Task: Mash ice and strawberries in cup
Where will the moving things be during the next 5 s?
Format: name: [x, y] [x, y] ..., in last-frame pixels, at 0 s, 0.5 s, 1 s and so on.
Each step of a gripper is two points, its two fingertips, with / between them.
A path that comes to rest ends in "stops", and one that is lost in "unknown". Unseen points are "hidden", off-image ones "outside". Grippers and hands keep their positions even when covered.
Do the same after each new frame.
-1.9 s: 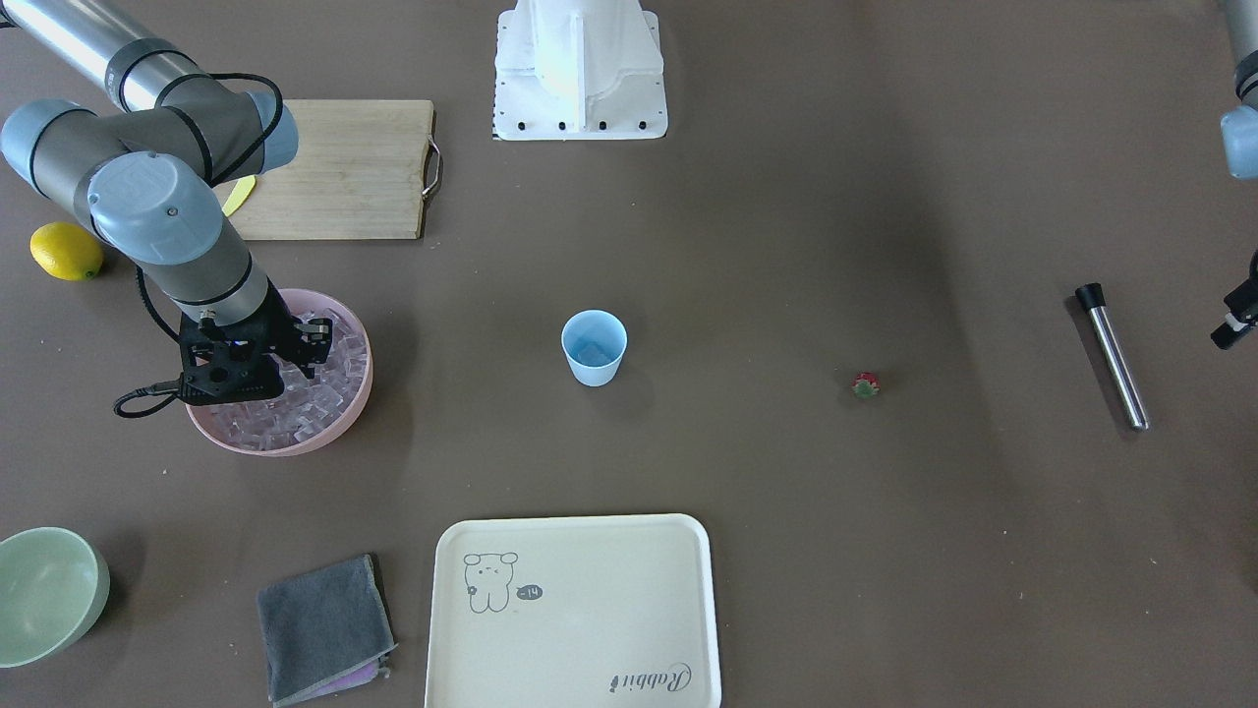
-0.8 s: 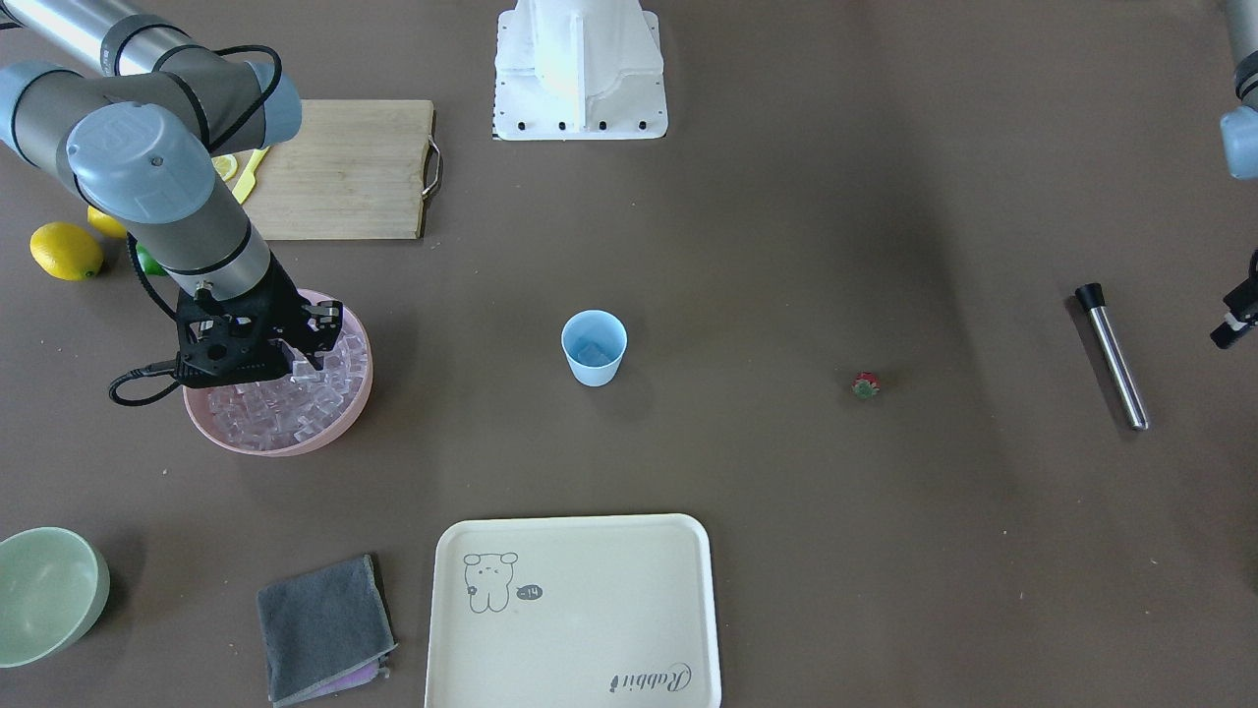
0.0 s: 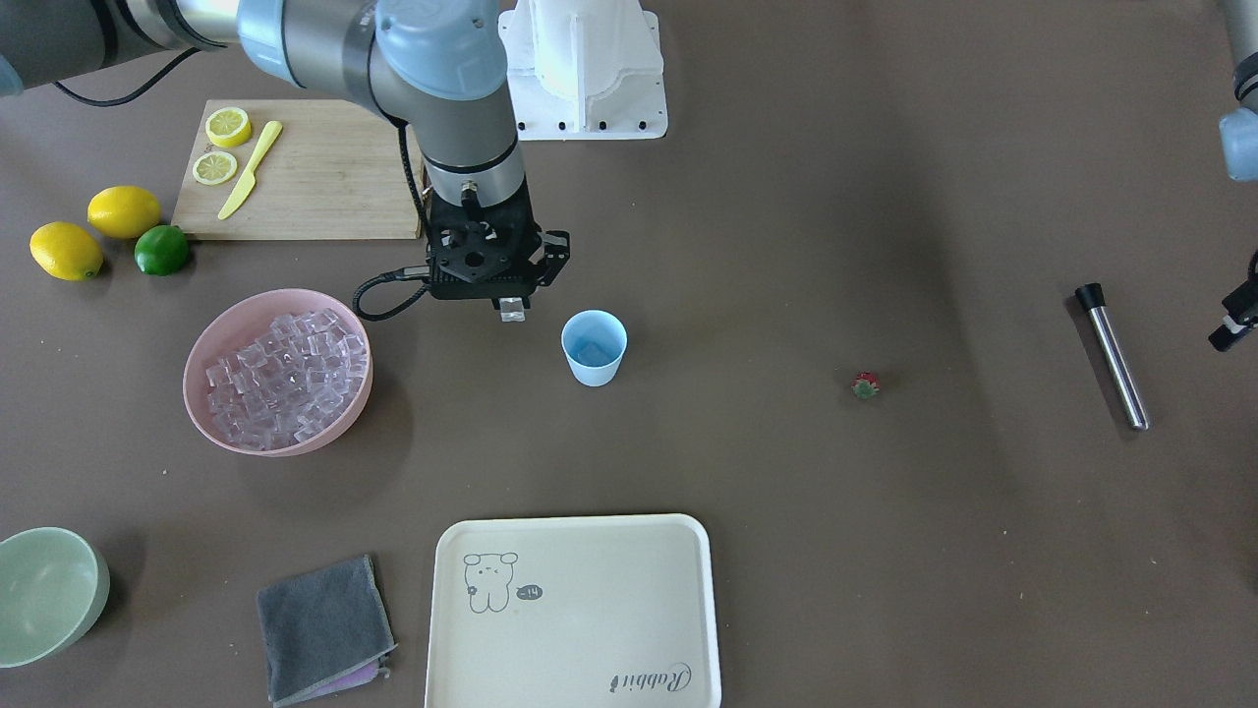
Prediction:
clear ice cube: [511, 311] [535, 321] [559, 331] [583, 342] [585, 341] [588, 346] [590, 352] stops
robot's left gripper: outside/[1217, 348] outside/[1210, 351] outside/[1209, 351] outside/[1208, 351] outside/[1208, 350] outside/[1206, 350] [1245, 364]/[1179, 351] [1148, 387]/[1082, 364] [974, 413]/[908, 388] [903, 414]/[837, 392] [897, 398]/[831, 382]
robot's right gripper: [525, 306]/[501, 307] [610, 316]/[587, 315] [607, 329]/[584, 328] [598, 336]/[576, 335] [599, 334]/[577, 334] [614, 333]/[570, 332] [578, 360]/[498, 357] [320, 408]/[228, 411] [27, 375]/outside outside outside

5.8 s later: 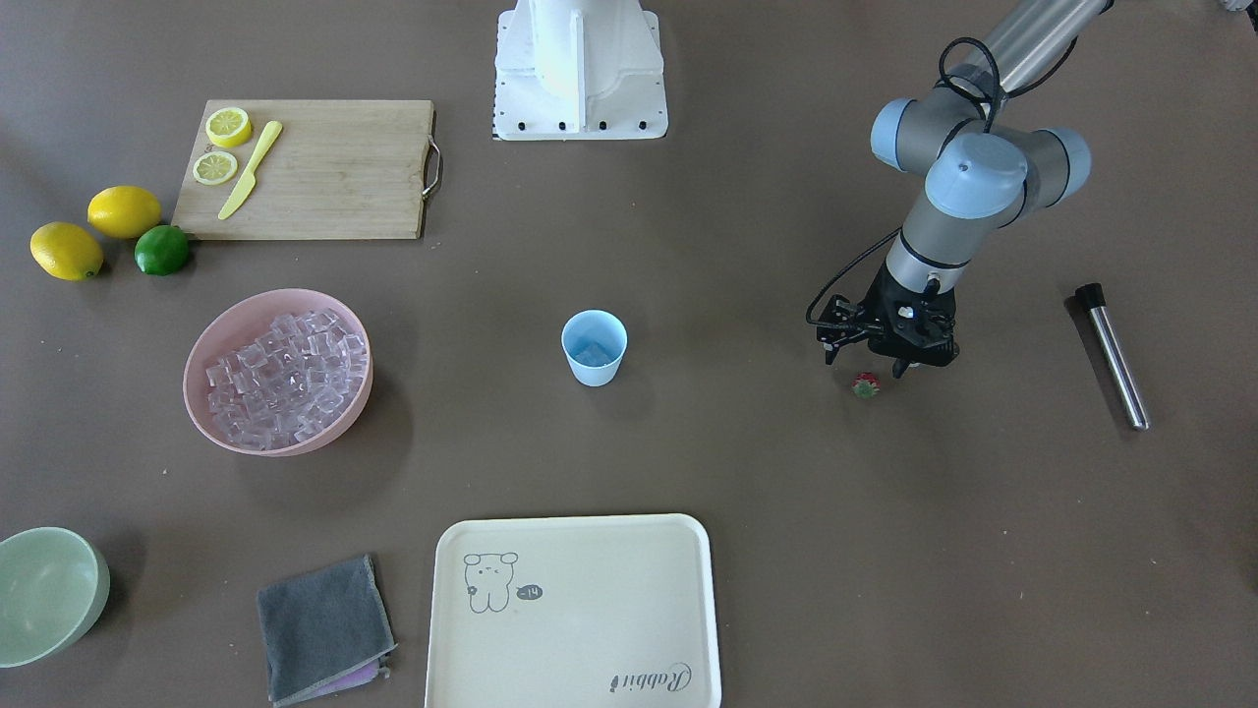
red strawberry: [865, 384] [865, 384] [865, 384] [865, 384] [863, 385] [806, 365] [708, 329] [620, 299] [608, 317] [598, 335] [599, 348]
robot's left gripper: [891, 372]/[828, 357] [879, 374]/[829, 363] [882, 378]/[833, 367] [879, 379]/[838, 370] [869, 379]/[849, 375] [871, 374]/[850, 370] [786, 342]/[764, 337] [629, 293]/[607, 286] [593, 314]/[571, 307] [610, 329]/[589, 322] [611, 331]/[589, 324]

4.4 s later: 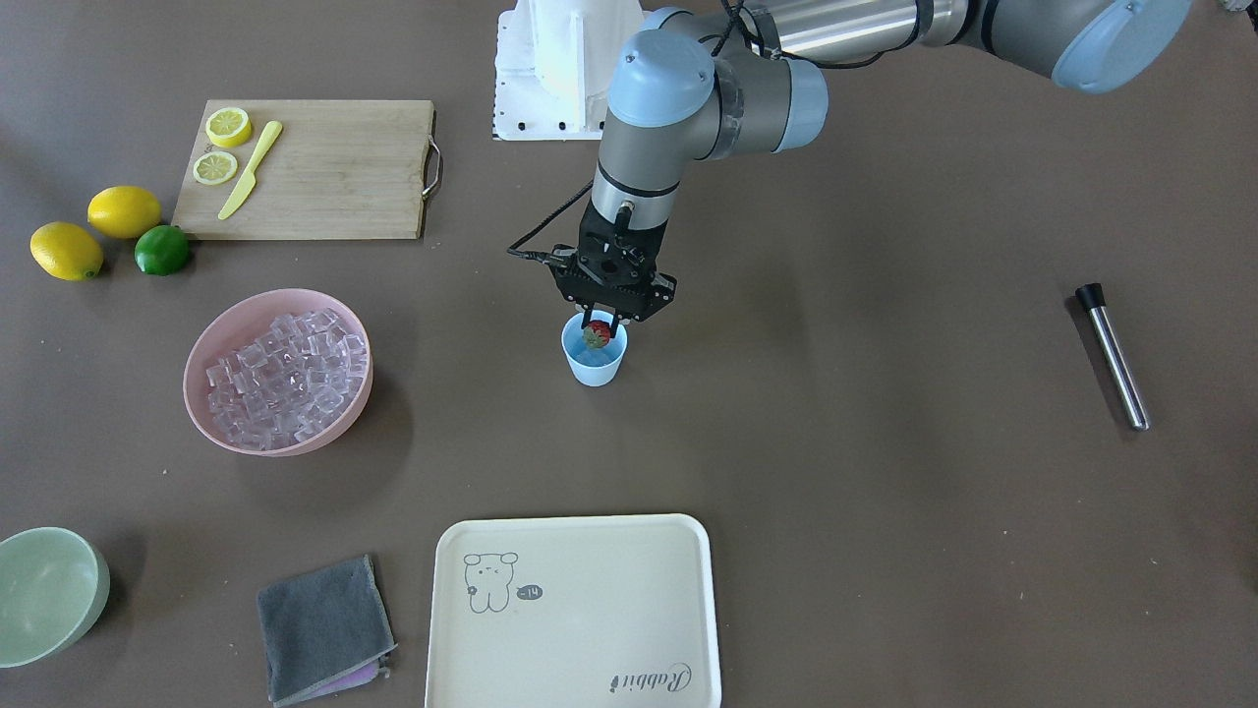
red strawberry: [598, 332] [599, 346] [600, 358] stops
robot's left gripper: [607, 328]/[585, 321] [612, 330]/[590, 323] [614, 340]/[572, 327] [708, 356]/[635, 333] [962, 421]/[881, 408] [1188, 463]/[1101, 456] [1243, 442]/[1163, 440] [1210, 419]/[1138, 419] [1185, 402]/[1117, 403] [1170, 392]/[1110, 394] [1146, 390]/[1111, 391]

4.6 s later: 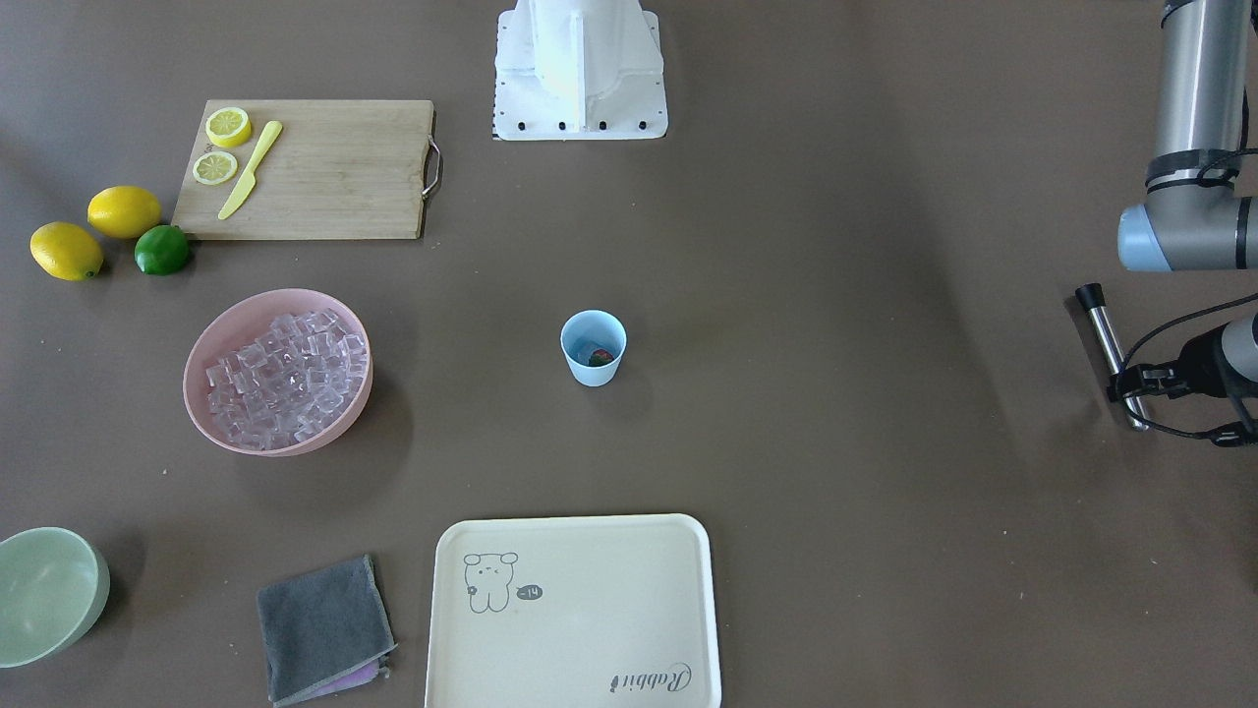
steel muddler with black tip: [1113, 356] [1113, 356] [1113, 362] [1115, 379] [1060, 394] [925, 405] [816, 382] [716, 349] [640, 322] [632, 312] [623, 302]
robot's left gripper: [1168, 392]/[1110, 394] [1146, 390]/[1110, 391] [1132, 393]/[1113, 393] [1138, 413]/[1118, 415] [1131, 449]/[1109, 450] [975, 443]/[949, 444] [809, 409]/[781, 409] [694, 360]/[666, 357] [668, 321]/[639, 316] [670, 309]/[642, 306] [641, 290]/[615, 287]

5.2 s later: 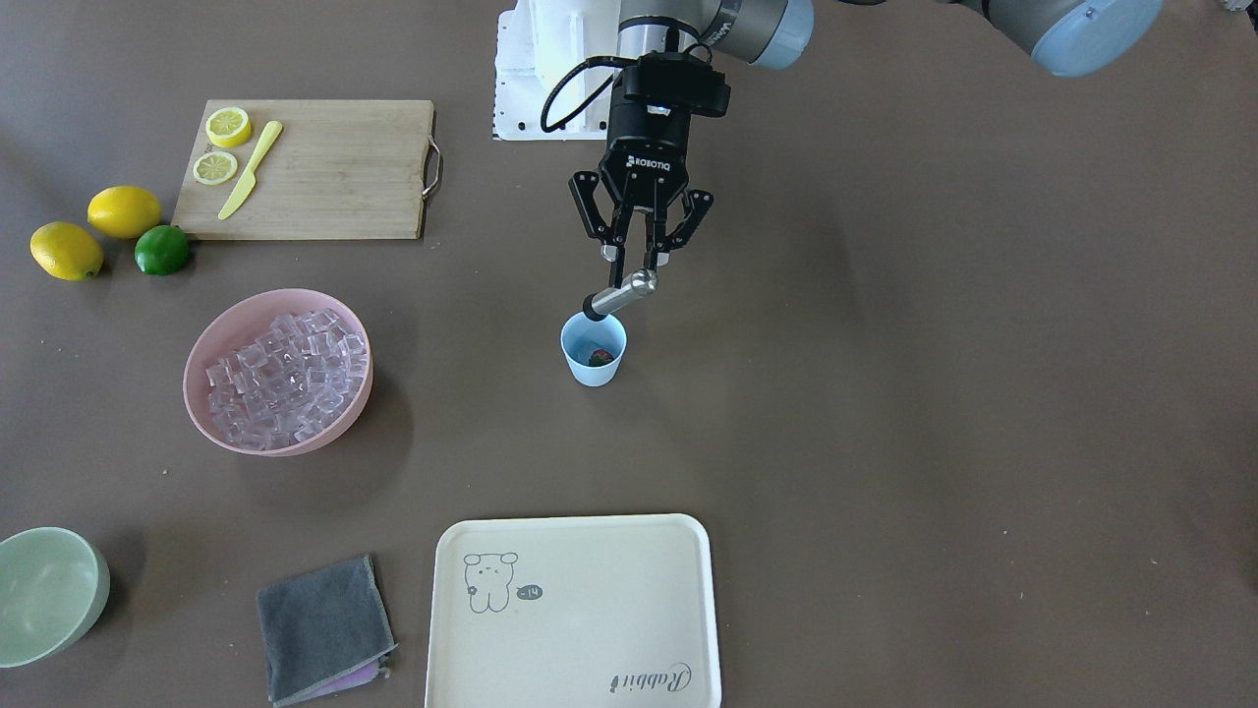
steel muddler with black tip: [619, 297] [616, 303] [615, 311] [615, 322] [613, 328] [607, 327] [606, 333] [614, 346] [645, 360] [699, 373] [863, 382]
robot's left gripper: [639, 296]/[614, 293] [632, 301]/[607, 298] [622, 307]/[597, 304] [633, 321]/[607, 319] [628, 324]/[603, 322] [611, 308]/[584, 304] [618, 333]/[592, 330] [628, 340]/[603, 338] [619, 323]/[592, 319] [706, 389]/[678, 386] [899, 451]/[872, 450]

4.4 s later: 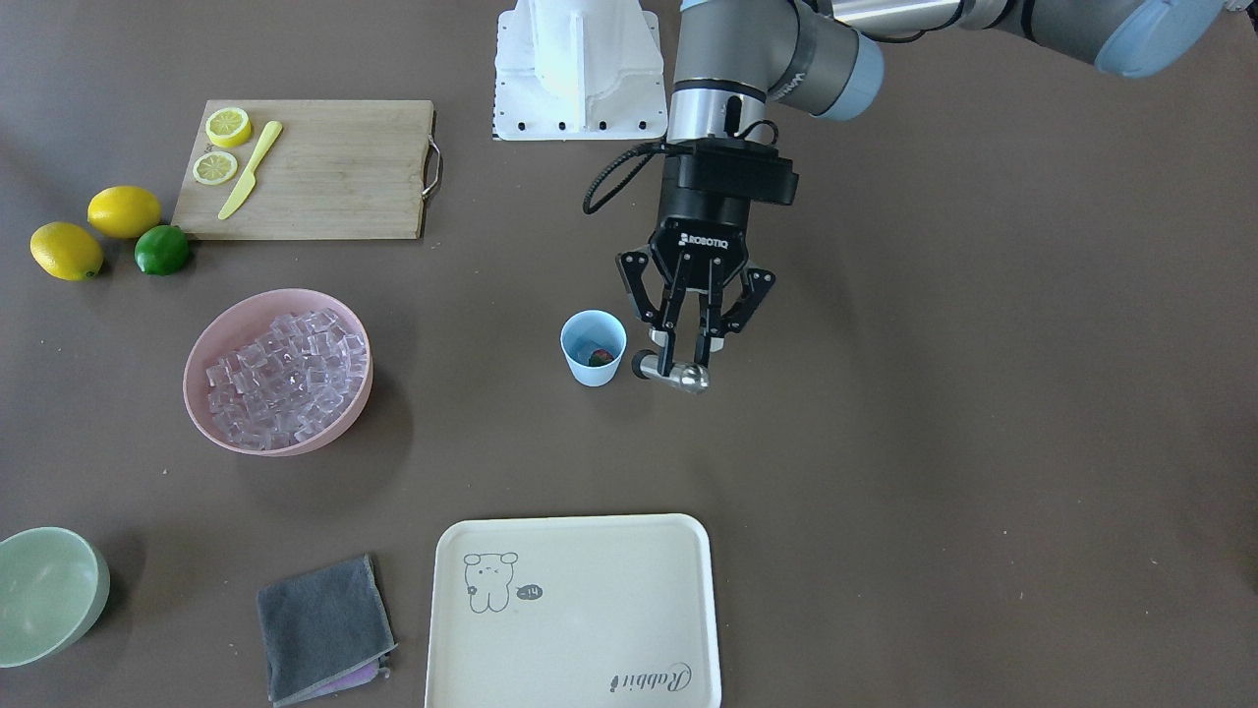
steel muddler with black tip: [670, 372] [835, 380] [1000, 389] [1124, 389] [1122, 365] [1119, 348] [1114, 348] stops
robot's left gripper: [676, 368]/[648, 365] [862, 448]/[835, 447] [1078, 450]/[1053, 451] [1183, 412]/[1161, 414] [1177, 397]/[1156, 398] [1150, 377]/[1130, 378] [1163, 370]/[1116, 373] [1223, 405]/[1152, 412] outside outside outside

